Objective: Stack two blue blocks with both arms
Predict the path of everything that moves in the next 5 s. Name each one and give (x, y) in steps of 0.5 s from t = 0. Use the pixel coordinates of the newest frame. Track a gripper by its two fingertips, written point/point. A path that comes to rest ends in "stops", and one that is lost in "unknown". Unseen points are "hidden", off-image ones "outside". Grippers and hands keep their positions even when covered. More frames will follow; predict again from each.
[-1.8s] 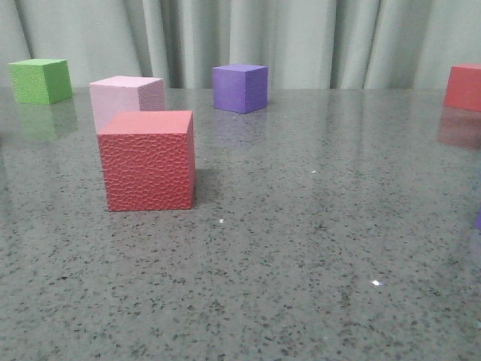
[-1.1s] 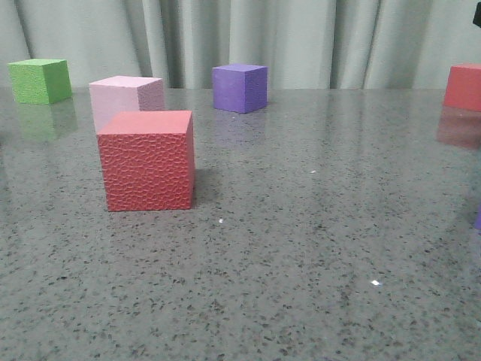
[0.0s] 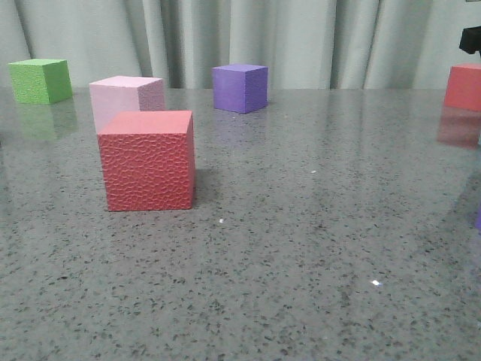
light blue block: hidden (479, 81) (369, 70) (283, 86) (255, 108) (249, 110) (245, 116) stops
robot's right gripper: outside outside (352, 50)/(397, 51) (245, 71)/(286, 72) (231, 98)/(271, 98) (225, 98)/(267, 99) (220, 92)/(269, 94) (214, 34)/(267, 41) (259, 26)/(318, 32) outside outside

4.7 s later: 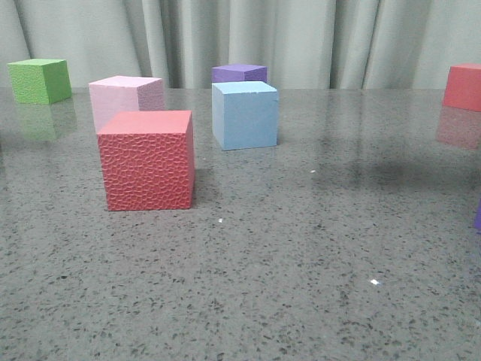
light blue block: hidden hidden hidden hidden hidden hidden hidden hidden (28, 49) (114, 12) (214, 35)

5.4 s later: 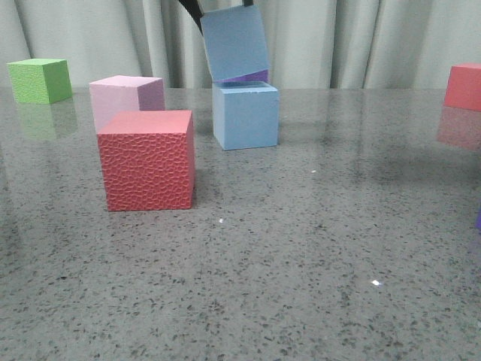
light blue block: (235, 44) (240, 42) (240, 46) (238, 58) stops
robot's left gripper: (208, 2)/outside (212, 2)/outside (208, 4)/outside outside outside outside outside outside outside outside outside

